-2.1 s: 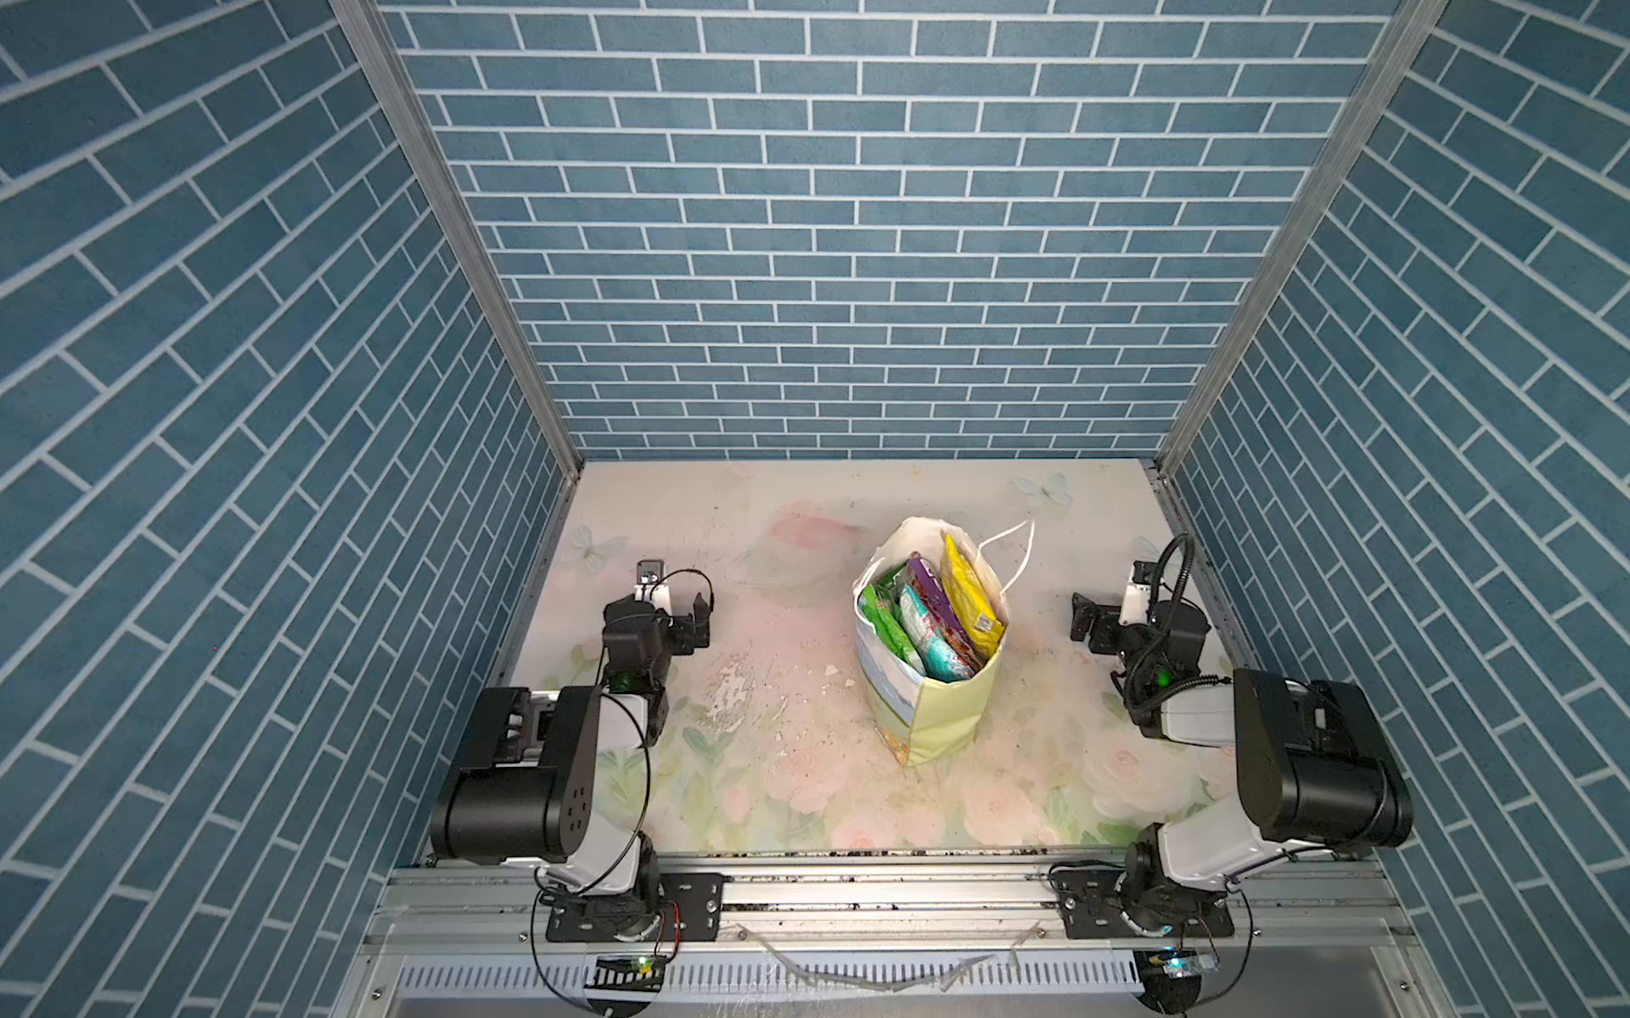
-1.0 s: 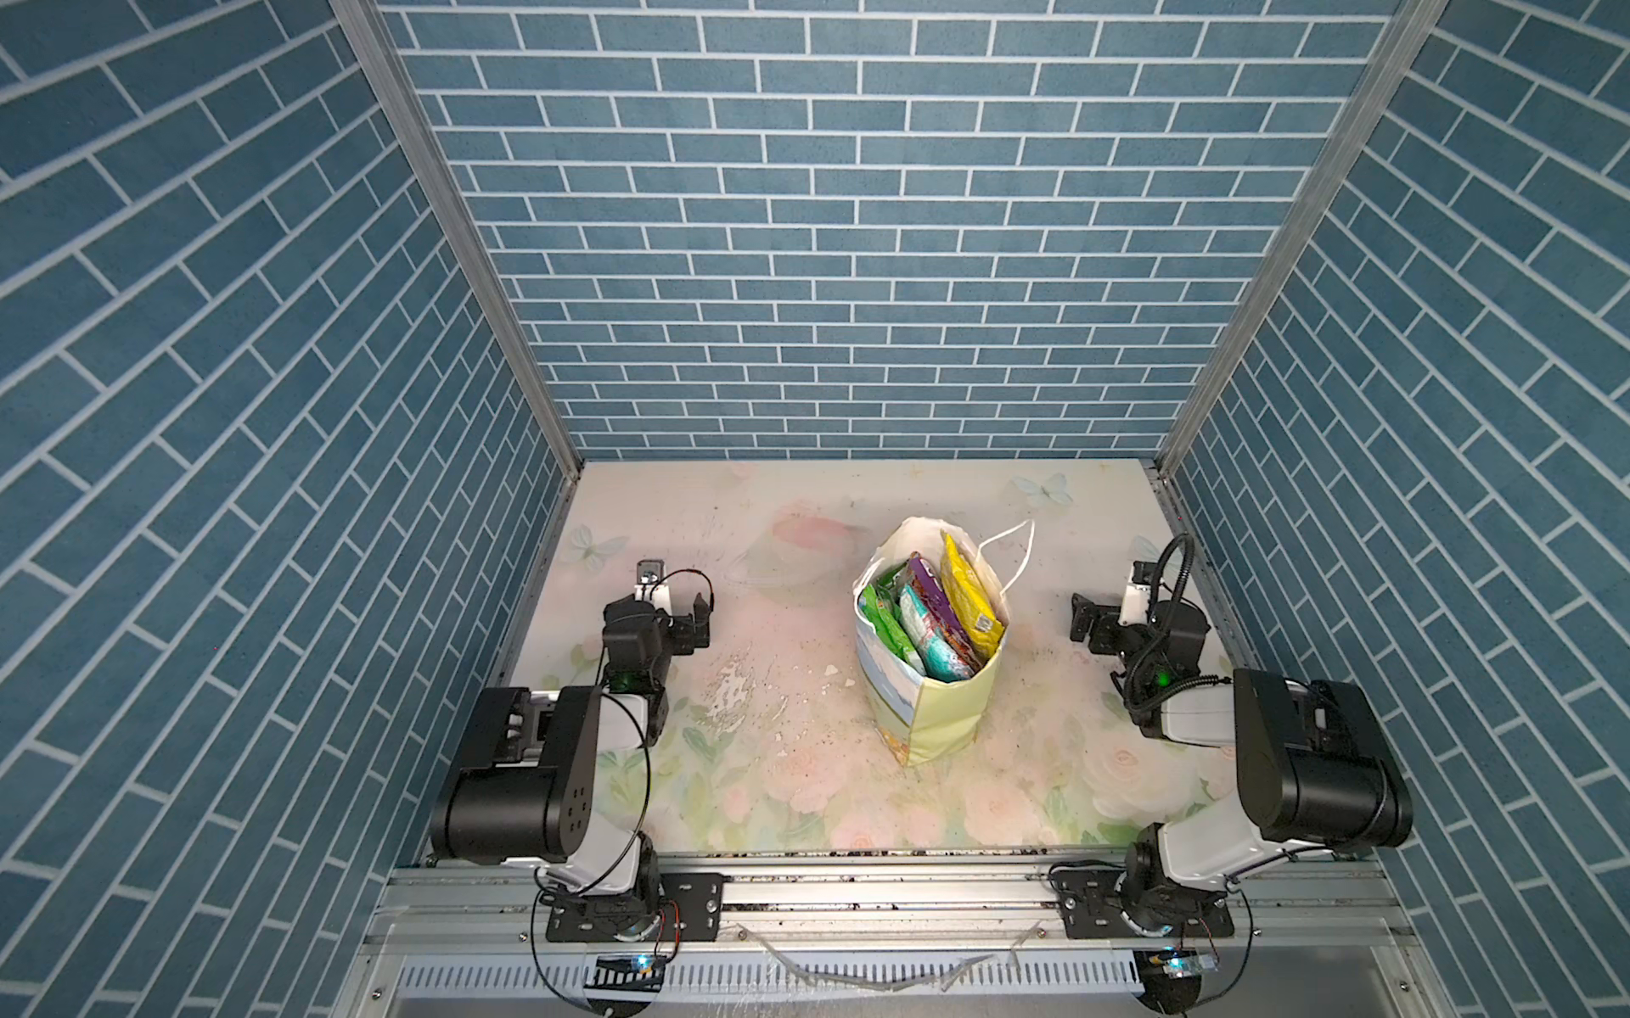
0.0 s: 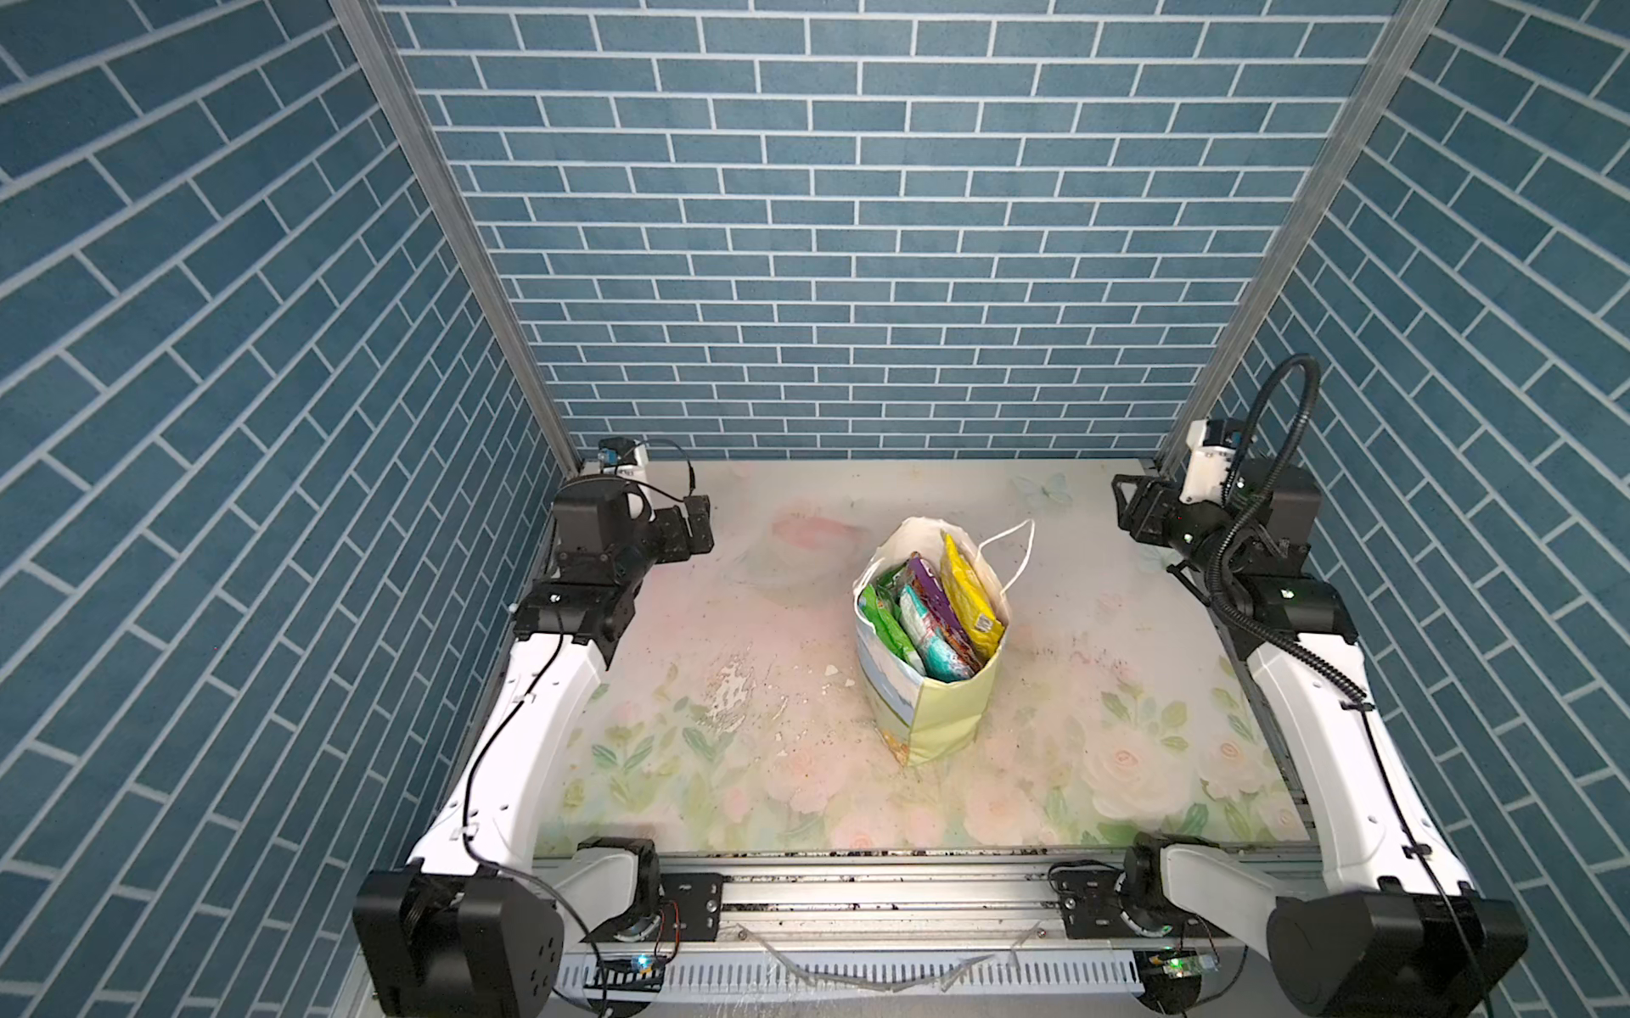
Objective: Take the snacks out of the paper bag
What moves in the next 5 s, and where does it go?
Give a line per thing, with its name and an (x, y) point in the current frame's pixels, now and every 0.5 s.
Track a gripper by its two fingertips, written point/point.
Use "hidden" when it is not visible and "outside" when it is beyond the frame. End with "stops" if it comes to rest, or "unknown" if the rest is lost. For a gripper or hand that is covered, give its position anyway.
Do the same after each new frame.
yellow snack packet: (970, 596) (970, 596) (970, 596) (971, 598) (973, 603) (972, 596) (996, 534) (1079, 440) (1156, 510) (1101, 588) (1039, 626)
robot's left gripper: (641, 508)/(708, 501) (687, 503)/(761, 503) (697, 547)/(771, 541) (703, 546)/(777, 546) (714, 542)/(786, 547) (725, 528)/(795, 533) (734, 516)/(804, 521) (732, 491)/(802, 494) (737, 486)/(806, 488) (729, 469)/(799, 470) (740, 512)/(805, 513)
robot's right gripper: (1114, 480)/(1151, 487) (1024, 532)/(1060, 525) (979, 605)/(1016, 588) (949, 589)/(980, 576) (956, 586)/(973, 579) (965, 581)/(965, 581) (972, 528)/(972, 528) (1121, 423)/(1122, 423) (1164, 522)/(1165, 522) (1106, 579)/(1106, 579) (1042, 599)/(1042, 600)

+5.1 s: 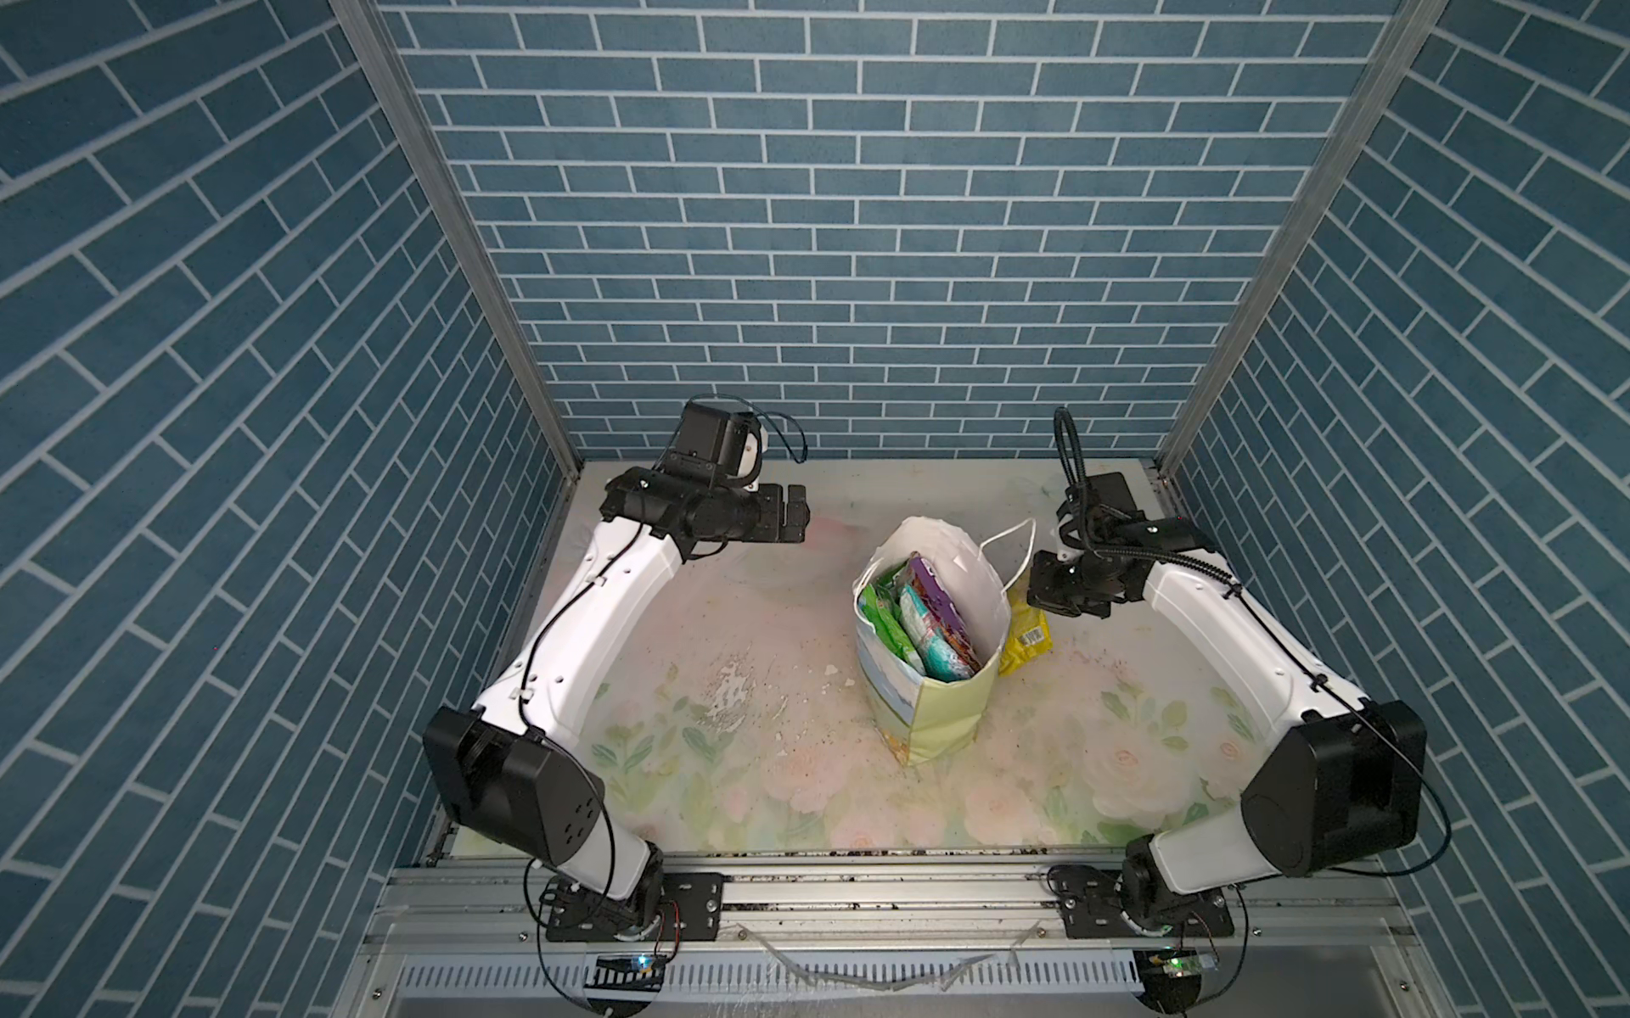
robot's left gripper: (742, 516)/(806, 516) (730, 517)/(796, 519) (730, 520)/(796, 524) (731, 520)/(796, 526) (728, 529)/(794, 535) (720, 533)/(788, 540) (705, 547)/(774, 554) (644, 559)/(717, 555) (642, 560)/(715, 554) (650, 555)/(722, 550) (663, 547)/(732, 544)
robot's right gripper: (1034, 601)/(1034, 601) (1031, 628)/(1031, 629) (1058, 645)/(1060, 645) (1071, 636)/(1086, 640) (1086, 526)/(1110, 529) (969, 548)/(992, 543) (924, 606)/(946, 598) (913, 617)/(935, 609) (907, 613)/(928, 606) stops

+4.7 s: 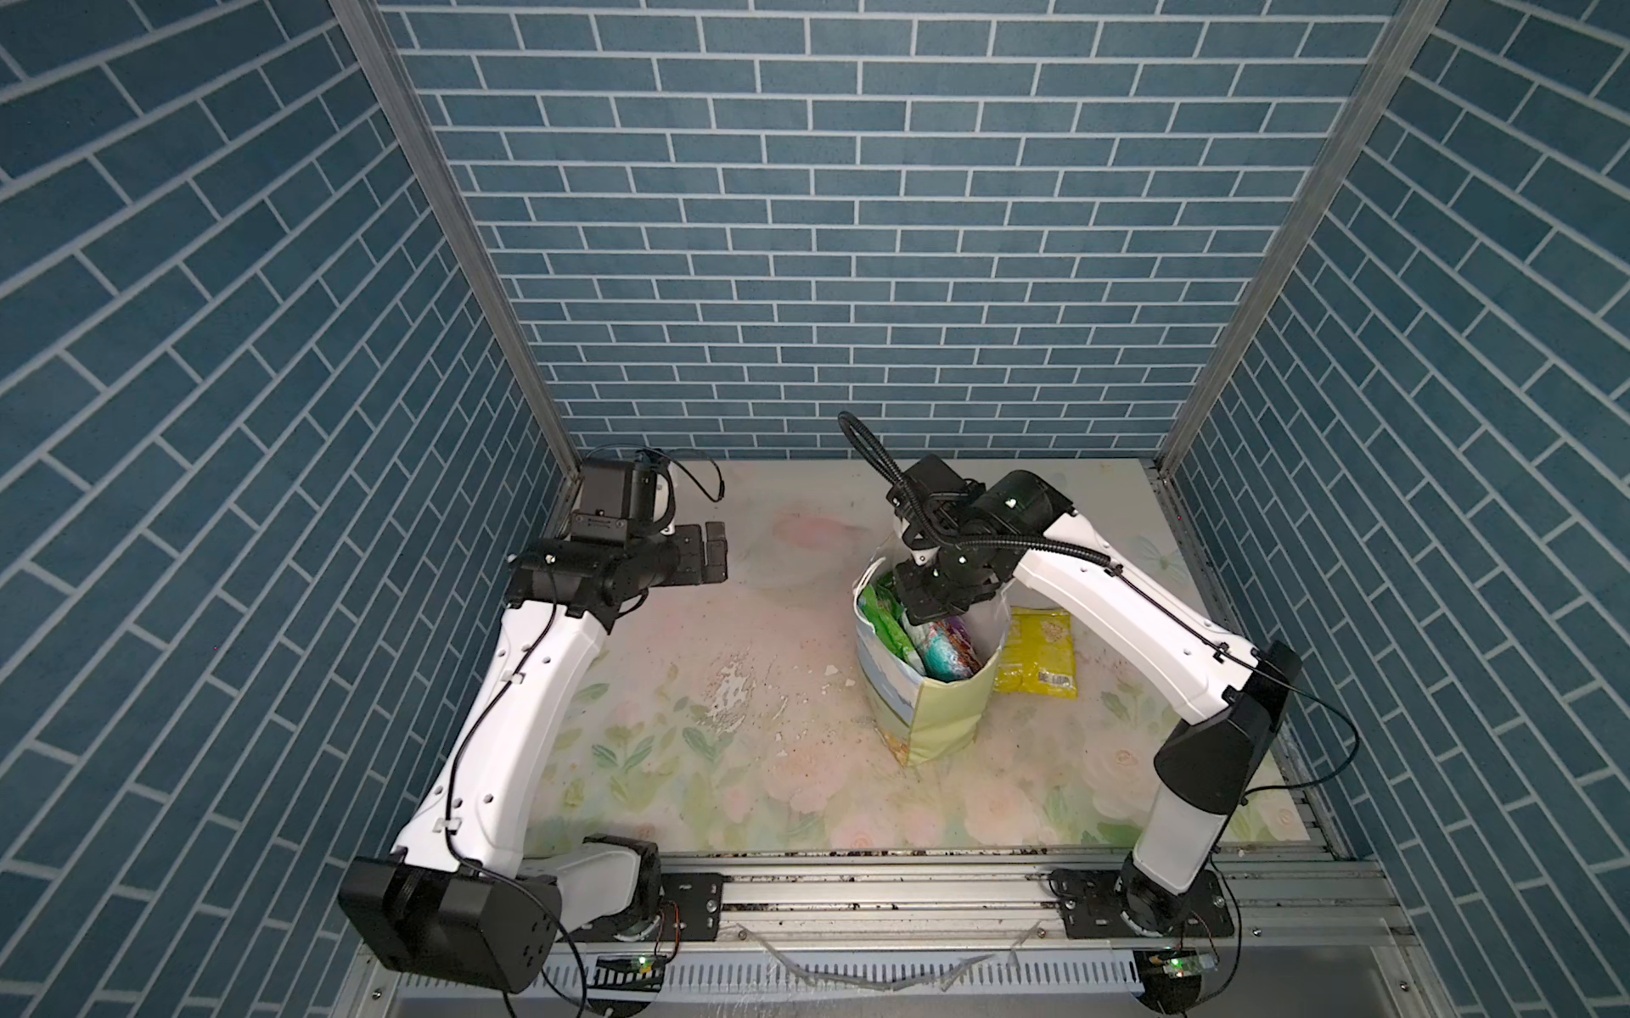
teal Fox's candy packet: (932, 639) (931, 626) (930, 593) (979, 511) (1064, 465) (1128, 538) (1152, 654) (1141, 669) (1119, 658) (1103, 663) (1103, 667)
robot's left gripper: (654, 550)/(725, 547) (666, 545)/(734, 542) (676, 532)/(745, 533) (682, 520)/(751, 523) (685, 512)/(754, 516) (695, 512)/(763, 519) (701, 507)/(768, 516) (700, 509)/(768, 518) (705, 502)/(775, 515) (714, 495)/(786, 514) (737, 494)/(807, 520)
robot's right gripper: (918, 610)/(919, 610) (915, 599)/(915, 599) (923, 551)/(923, 551) (970, 486)/(970, 486) (1080, 424)/(1080, 424) (1150, 505)/(1150, 505) (1164, 613)/(1164, 613) (1155, 621)/(1156, 621) (1125, 613)/(1125, 613) (1094, 619)/(1094, 619) (1080, 631)/(1084, 631)

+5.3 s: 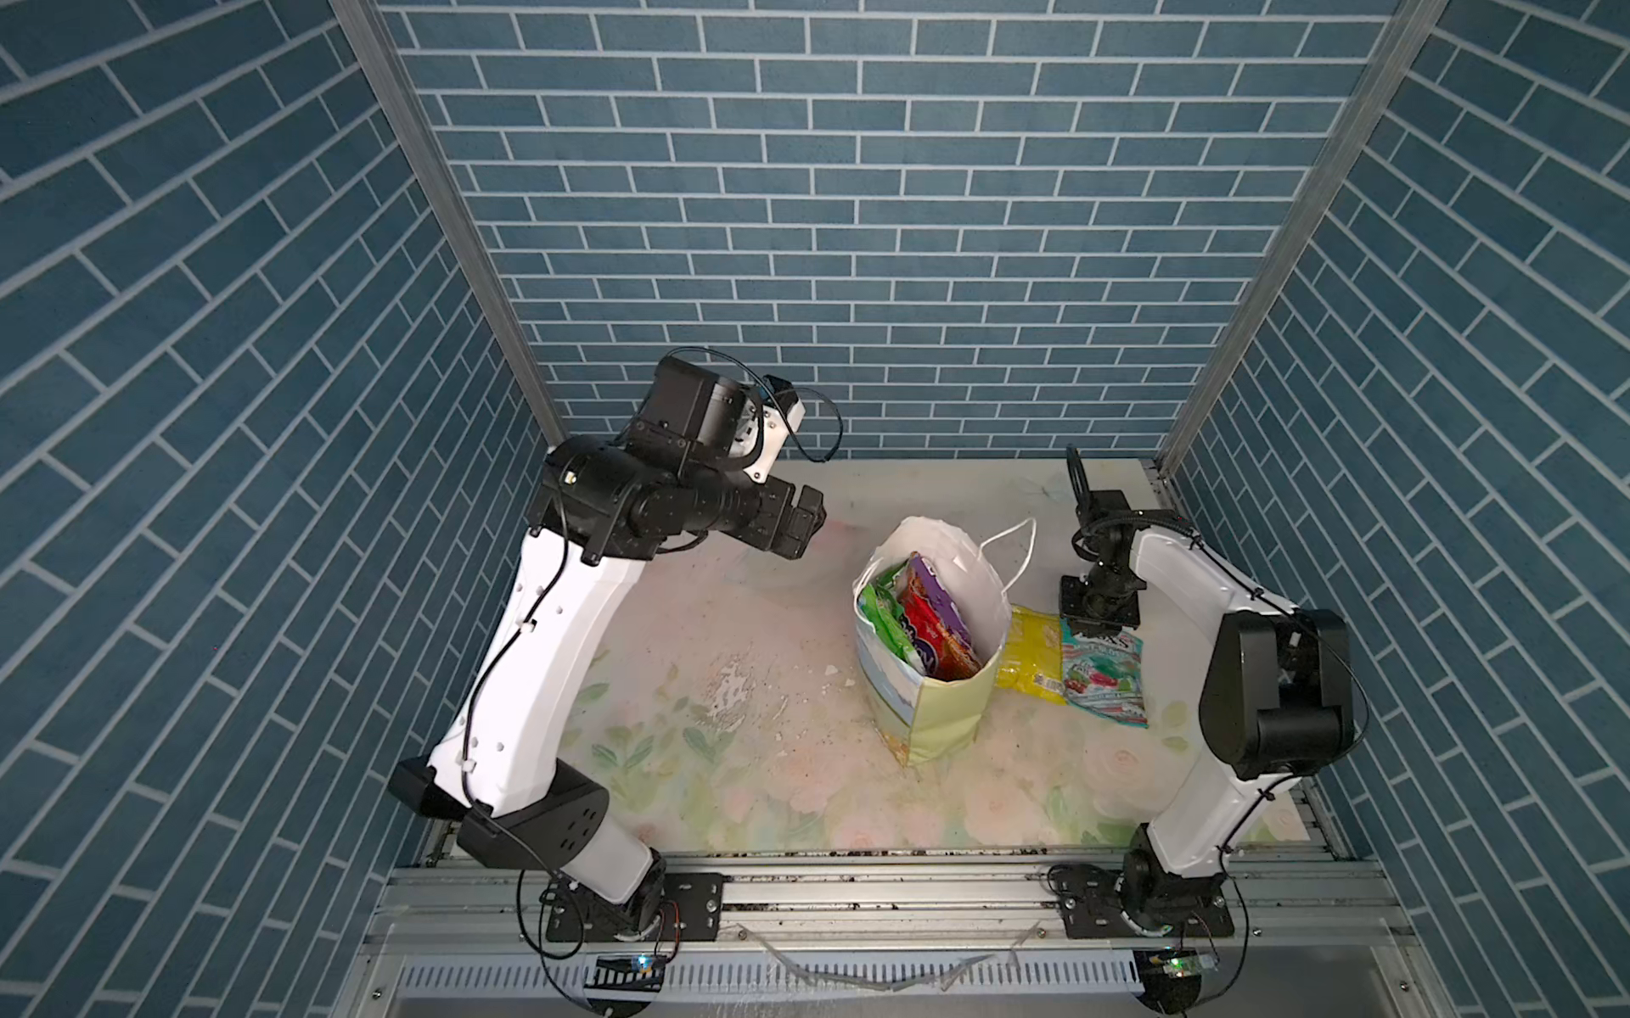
robot's left gripper: (755, 490)/(823, 520) (820, 501)/(885, 544) (792, 528)/(864, 561) (792, 577)/(856, 589) (768, 601)/(836, 608) (815, 608)/(880, 612) (837, 587)/(871, 590) (856, 591)/(867, 592) (857, 581)/(858, 581) (867, 560)/(868, 560) (843, 549)/(873, 555)
robot's right gripper: (1074, 632)/(1088, 635) (1102, 568)/(1118, 573) (1115, 510)/(1133, 516) (1100, 523)/(1117, 528) (1108, 526)/(1126, 531) (1107, 529)/(1125, 533) (1077, 540)/(1095, 542) (1034, 545)/(1052, 544) (975, 573)/(992, 569) (932, 578)/(950, 574) (899, 576)/(918, 574)

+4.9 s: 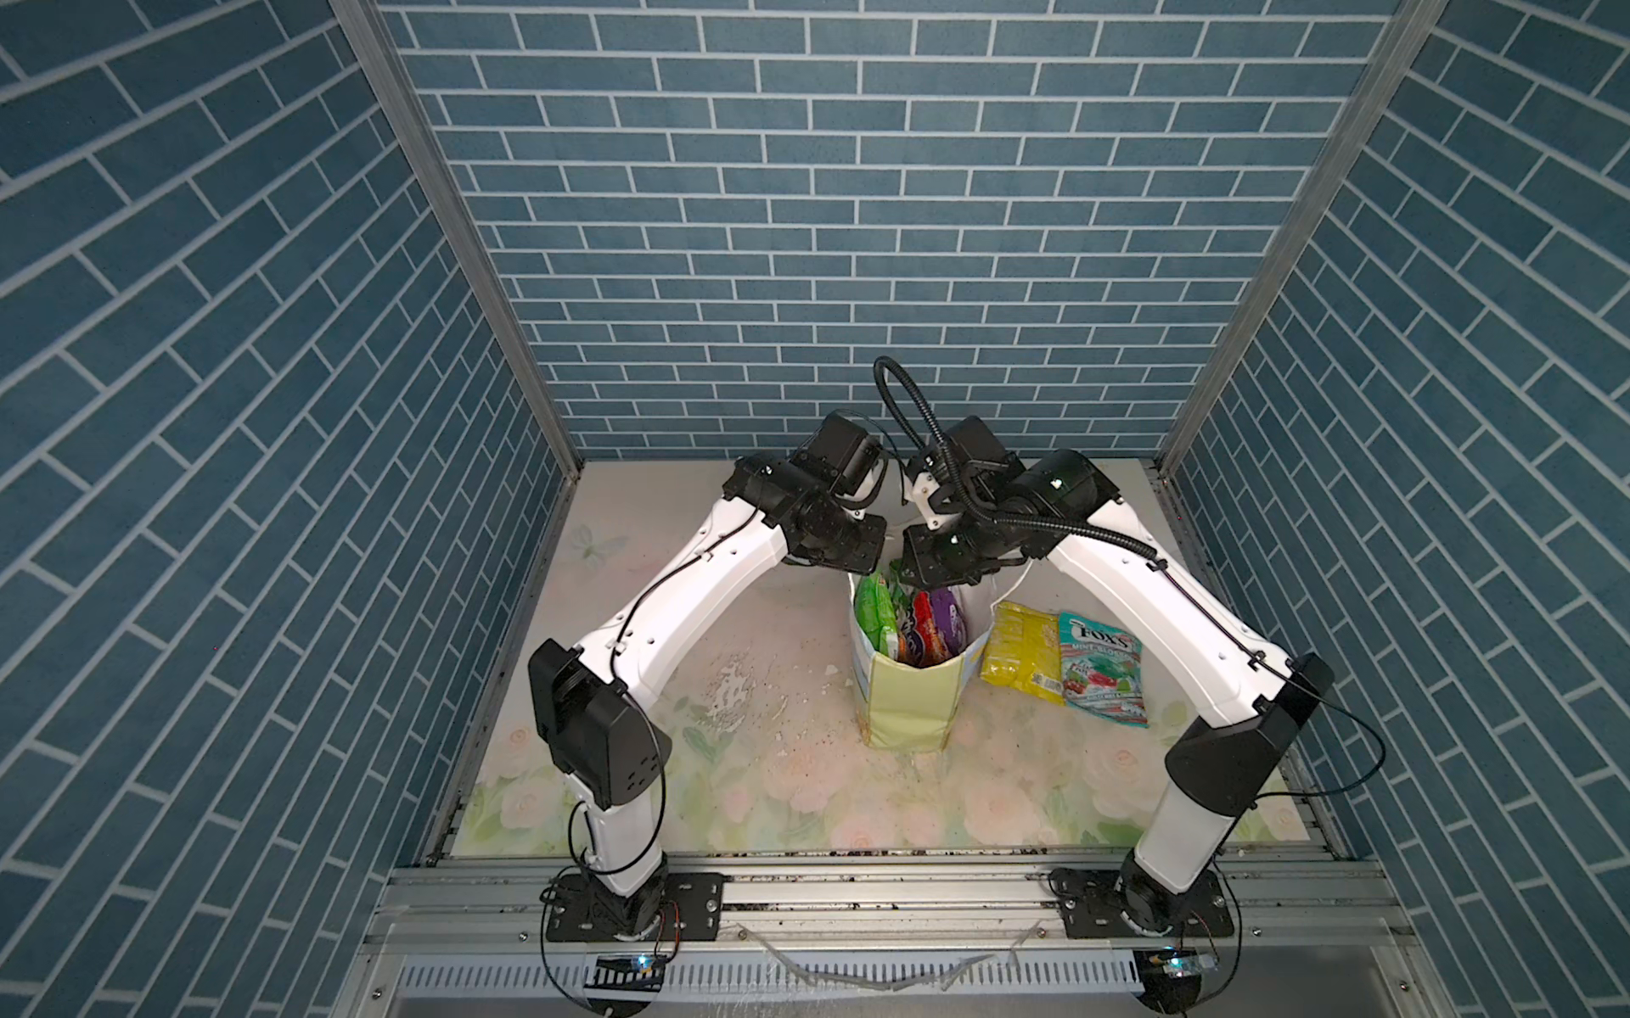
pale green paper bag: (919, 634) (915, 634) (878, 634) stops
green and yellow snack packet: (904, 606) (902, 604) (876, 603) stops
robot's left gripper: (852, 554)/(874, 559) (814, 530)/(856, 537) (788, 534)/(829, 539) (788, 559)/(828, 563) (802, 570)/(812, 572) (811, 580)/(819, 581) stops
robot's right gripper: (901, 577)/(920, 574) (898, 577)/(916, 576) (891, 575)/(910, 574) (889, 582)/(908, 580) (883, 549)/(902, 548) (849, 590)/(867, 587) (860, 605)/(878, 603) (854, 579)/(872, 578) (854, 574)/(869, 574) (854, 584)/(864, 584) (857, 582)/(858, 582)

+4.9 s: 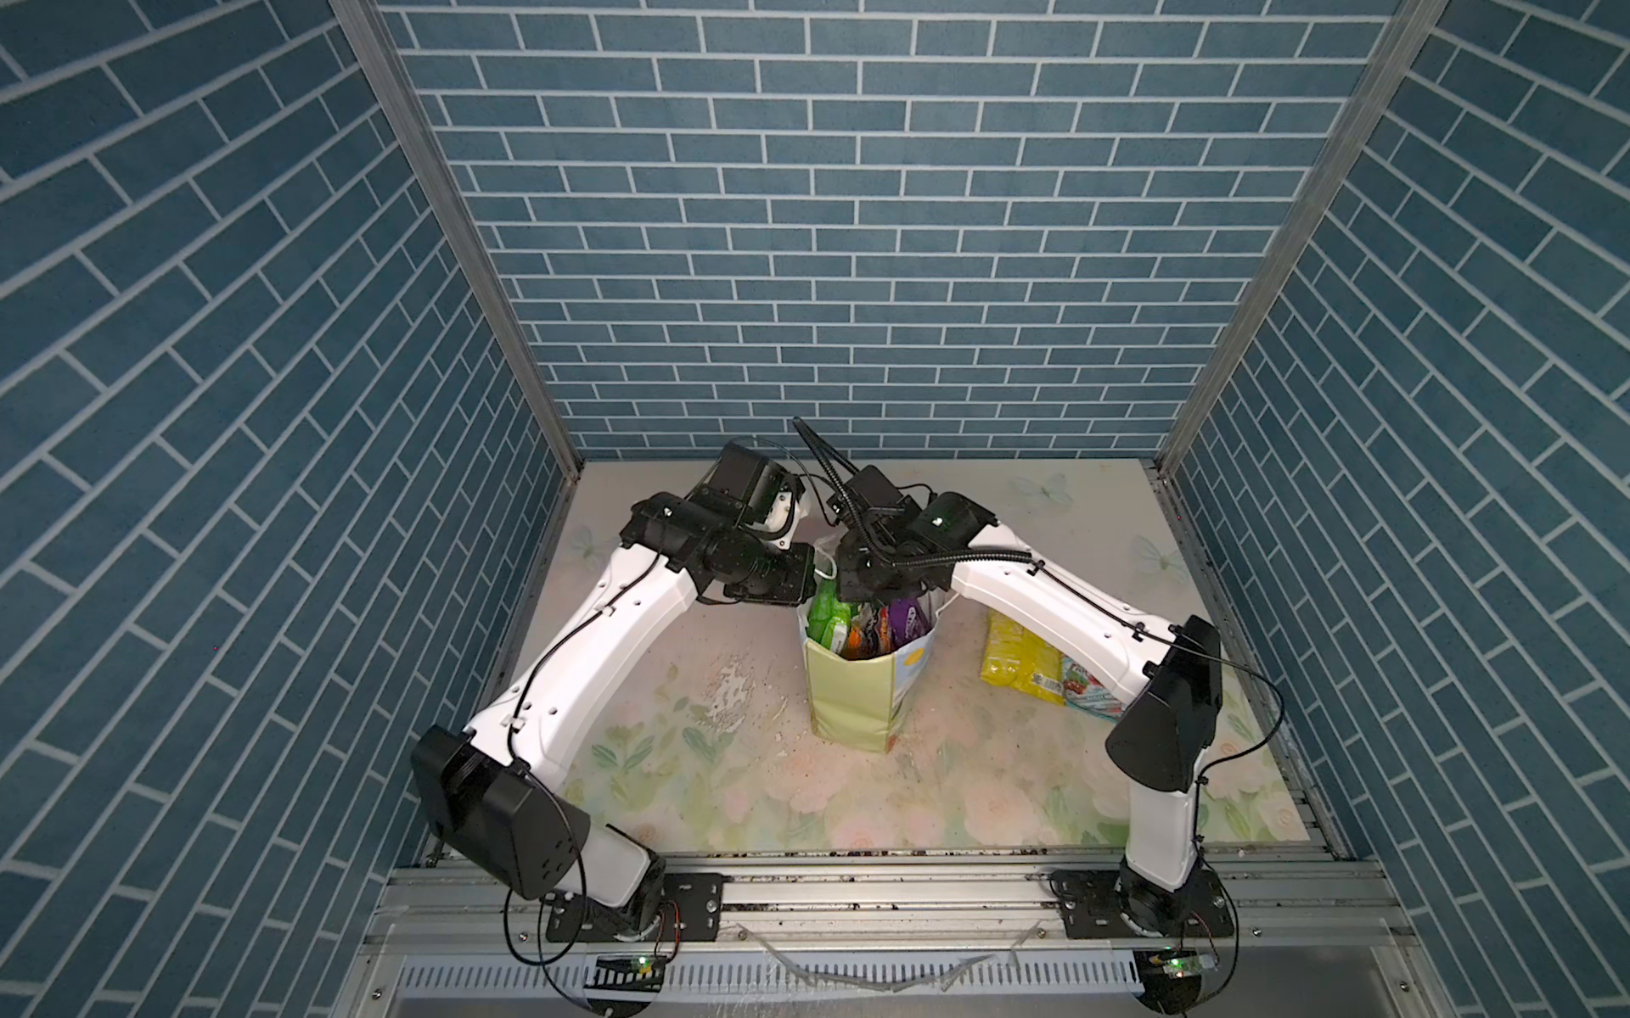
green and yellow snack packet: (866, 606) (866, 606) (866, 601) (866, 593) (872, 571) (872, 537) (945, 503) (1045, 468) (1092, 517) (1005, 531) (963, 540)
robot's right gripper: (857, 583)/(857, 583) (868, 573)/(868, 573) (872, 567)/(873, 567) (880, 553)/(880, 553) (878, 532)/(878, 532) (877, 509)/(877, 509) (897, 457)/(898, 457) (1037, 412)/(1038, 412) (1098, 479)/(1098, 479) (1016, 509)/(1016, 509) (970, 535)/(971, 535)

